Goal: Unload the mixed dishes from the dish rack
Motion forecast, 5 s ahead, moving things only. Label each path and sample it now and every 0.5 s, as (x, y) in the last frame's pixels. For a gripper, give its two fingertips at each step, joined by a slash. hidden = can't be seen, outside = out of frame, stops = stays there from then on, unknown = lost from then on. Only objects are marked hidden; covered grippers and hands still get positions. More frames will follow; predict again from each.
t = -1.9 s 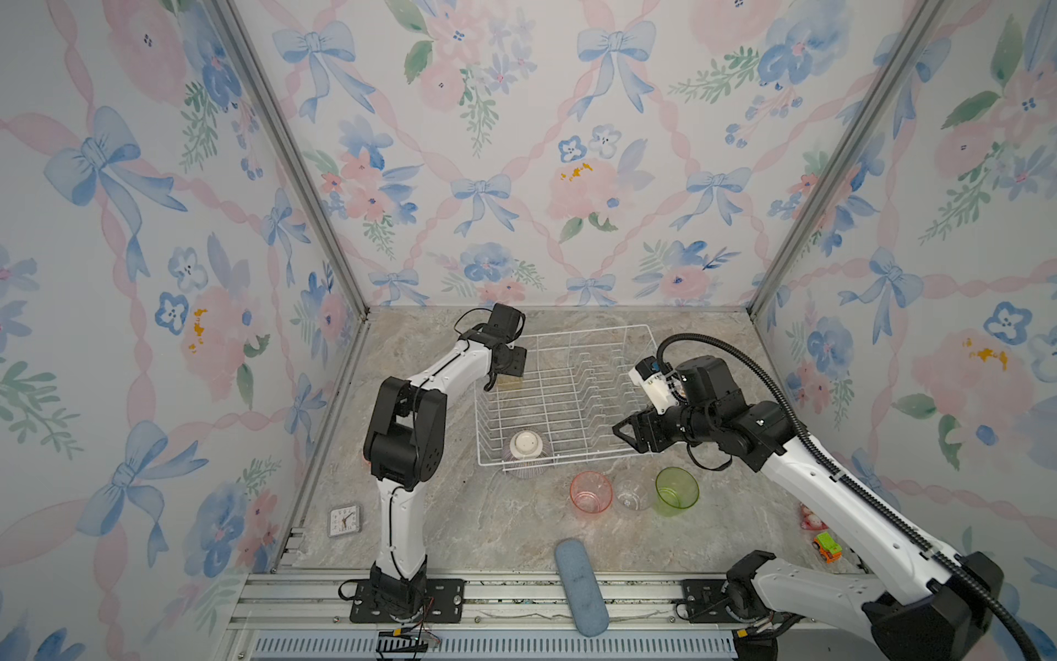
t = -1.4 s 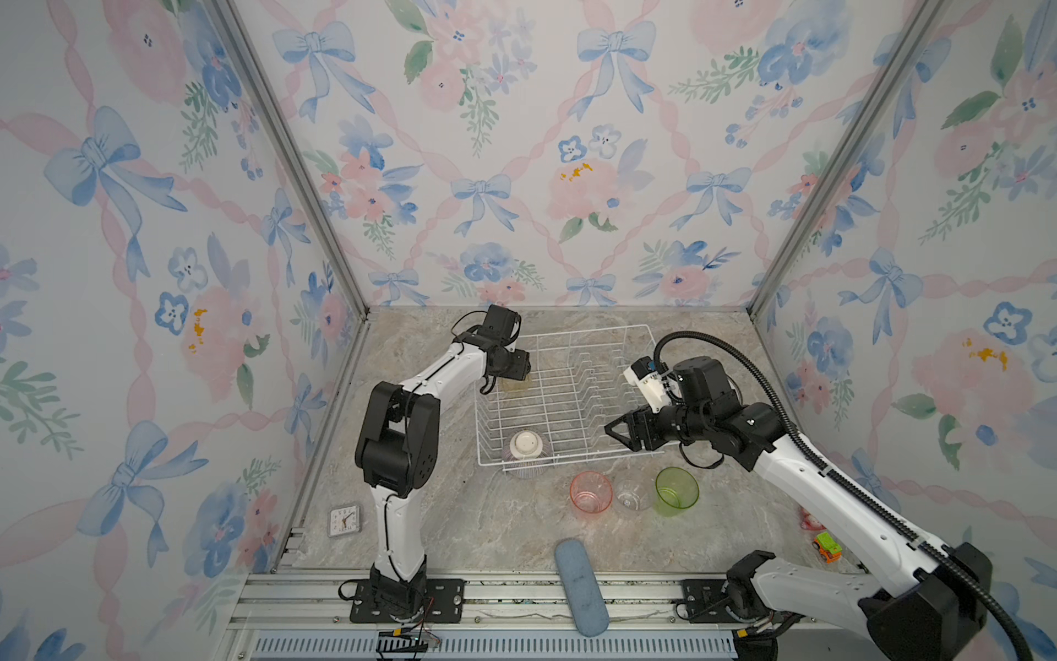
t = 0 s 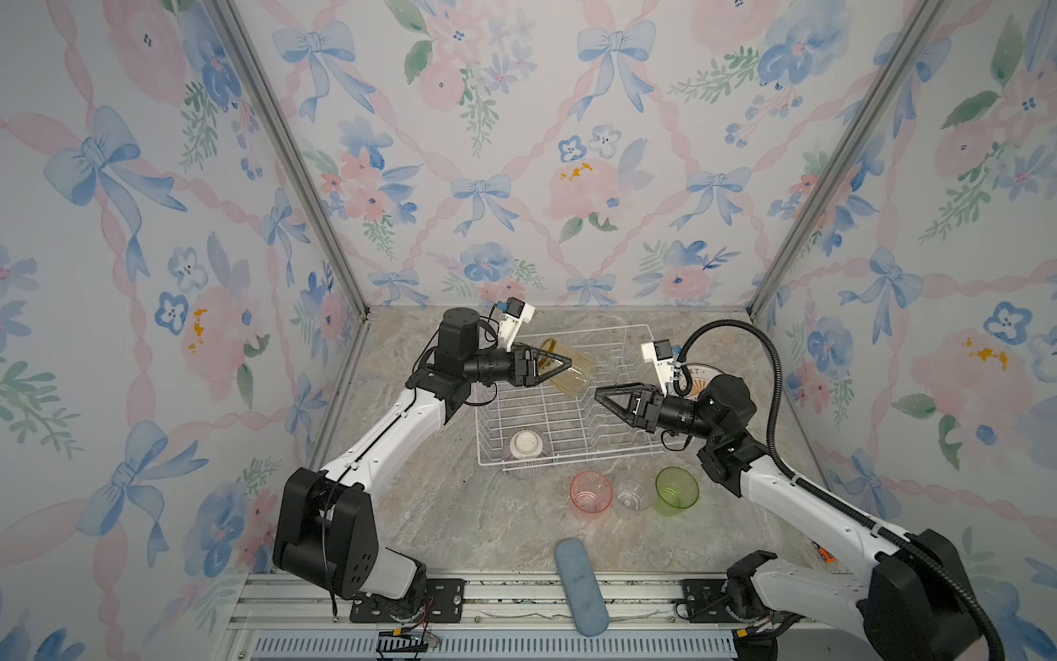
yellow glass cup: (565, 370) (571, 370) (578, 369) (581, 369) (580, 370) (577, 384) (567, 426) (549, 480) hidden hidden hidden
robot's left gripper: (555, 360)/(566, 363) (573, 364)/(582, 369) (577, 364)/(586, 370) (577, 362)/(586, 367) (571, 357)/(583, 363) (535, 361)/(558, 366) (493, 373)/(524, 374) (484, 383)/(517, 384) stops
robot's right gripper: (597, 394)/(597, 391) (596, 385)/(595, 383) (594, 376)/(592, 375) (592, 371)/(591, 371) (590, 371)/(590, 371) (585, 384)/(585, 384) (567, 438)/(567, 437) (555, 504)/(555, 502) (549, 527)/(550, 525) stops

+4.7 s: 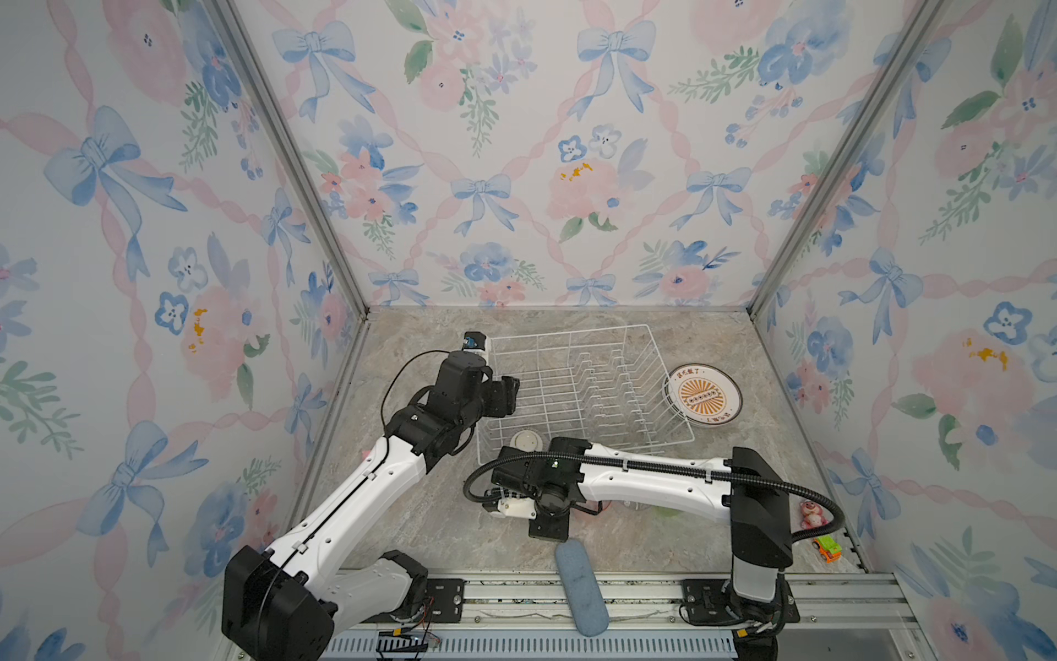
robot's left gripper: (483, 383)/(516, 383) (480, 382)/(512, 382) (479, 382)/(512, 383) (478, 382)/(511, 383) (478, 383)/(511, 384) (473, 388)/(506, 389) (448, 393)/(483, 392) (431, 400)/(467, 397) stops
robot's right gripper: (544, 528)/(544, 526) (546, 528)/(546, 527) (546, 525)/(546, 524) (545, 529)/(546, 515) (540, 526)/(543, 505) (544, 484)/(551, 461) (523, 453)/(536, 435) stops

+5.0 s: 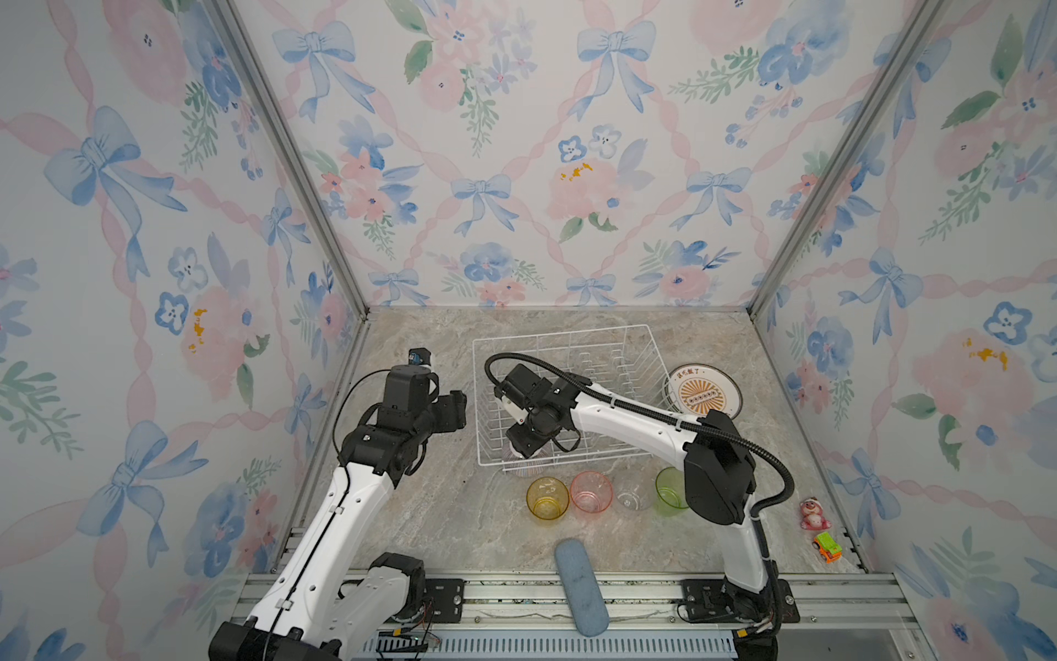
pale purple bowl: (527, 443) (527, 443) (530, 440) (536, 438) (536, 433) (536, 426) (538, 417) (535, 411) (531, 407) (526, 405) (524, 403)
robot's left gripper: (428, 403)/(463, 399) (435, 405)/(469, 402) (444, 407)/(476, 405) (465, 413)/(493, 411) (480, 407)/(506, 407) (496, 415)/(517, 415) (506, 413)/(524, 413) (514, 417)/(528, 416) (519, 417)/(529, 415) stops
robot's right gripper: (516, 447)/(533, 433) (519, 445)/(533, 432) (527, 439)/(542, 427) (535, 432)/(550, 422) (535, 425)/(551, 420) (538, 418)/(554, 414) (544, 404)/(558, 403) (543, 400)/(556, 401) (539, 394)/(550, 396) stops

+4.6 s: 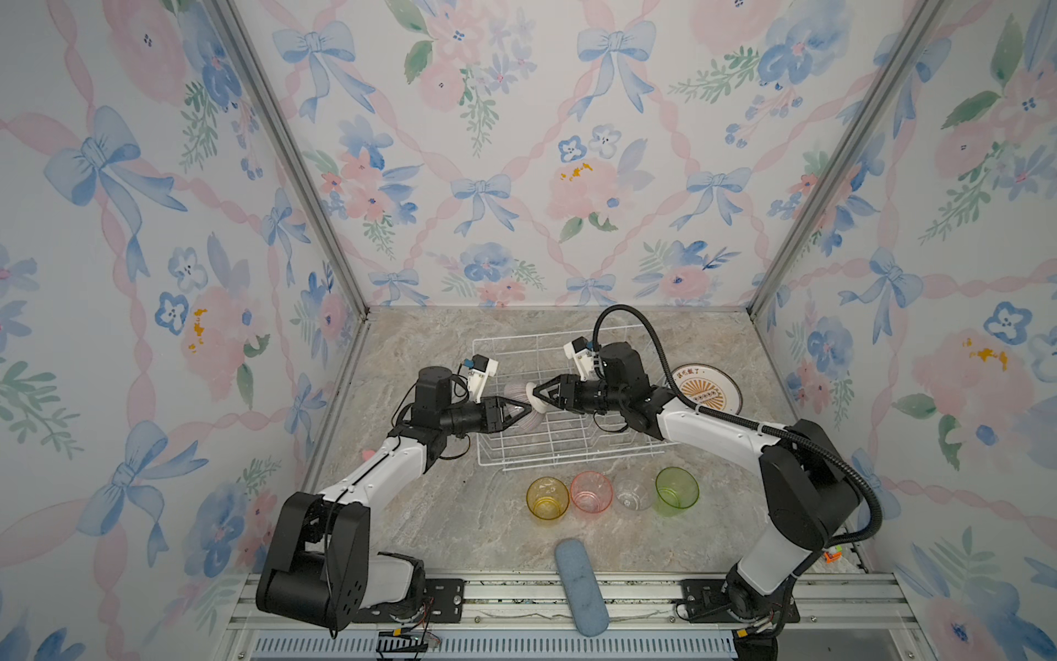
pale purple bowl: (525, 405) (523, 403) (519, 401) (514, 400) (511, 404) (506, 406) (495, 406) (480, 420) hidden hidden hidden
robot's left gripper: (522, 411)/(529, 410) (523, 410)/(527, 409) (522, 409)/(526, 409) (518, 408)/(523, 408) (519, 408)/(519, 408) (516, 412)/(517, 412) (507, 406)/(508, 406) (499, 424)/(499, 424) (495, 461)/(496, 462) (501, 493)/(503, 493) (499, 521)/(500, 521)
robot's right gripper: (535, 391)/(545, 395) (533, 389)/(543, 393) (531, 389)/(540, 393) (527, 391)/(536, 394) (526, 396)/(530, 398) (531, 401)/(535, 402) (553, 397)/(559, 397) (576, 393)/(582, 392) (584, 399)/(590, 398) stops

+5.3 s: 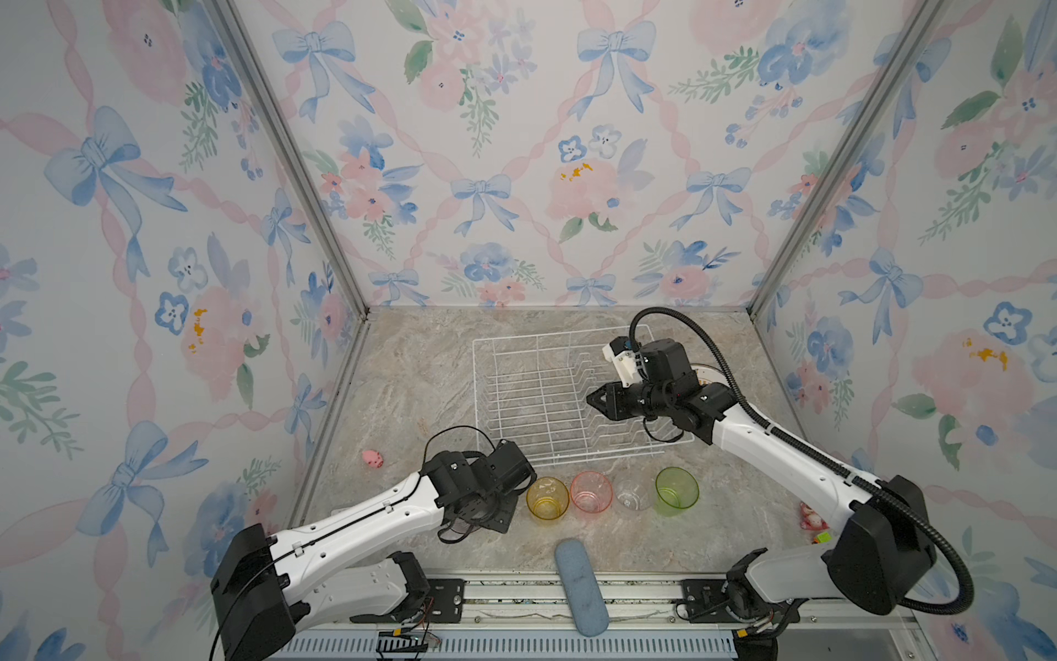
robot's left gripper: (495, 513)/(496, 514) (504, 510)/(505, 510) (509, 513)/(510, 514) (513, 510)/(517, 512) (514, 508)/(523, 512) (514, 508)/(523, 512) (514, 504)/(523, 508) (496, 457)/(510, 461) (415, 390)/(465, 389) (387, 434)/(427, 422) (417, 407)/(456, 408)
robot's right gripper: (588, 399)/(594, 398) (587, 400)/(594, 398) (587, 400)/(594, 398) (587, 399)/(594, 398) (587, 399)/(594, 398) (587, 399)/(594, 398) (586, 400)/(593, 399) (597, 395)/(604, 394) (680, 382)/(693, 383) (732, 405)/(748, 409) (730, 416)/(752, 422)

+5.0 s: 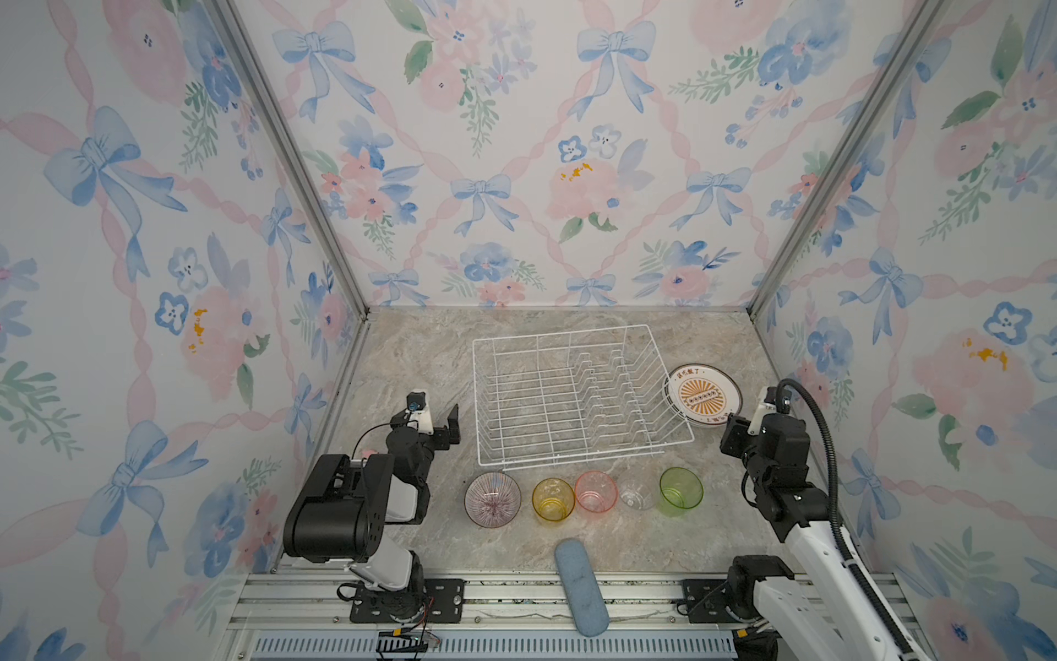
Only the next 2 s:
robot's right gripper: (730, 416)/(752, 422) (715, 419)/(740, 425) (697, 400)/(721, 403) (686, 393)/(726, 398) (686, 393)/(726, 398)

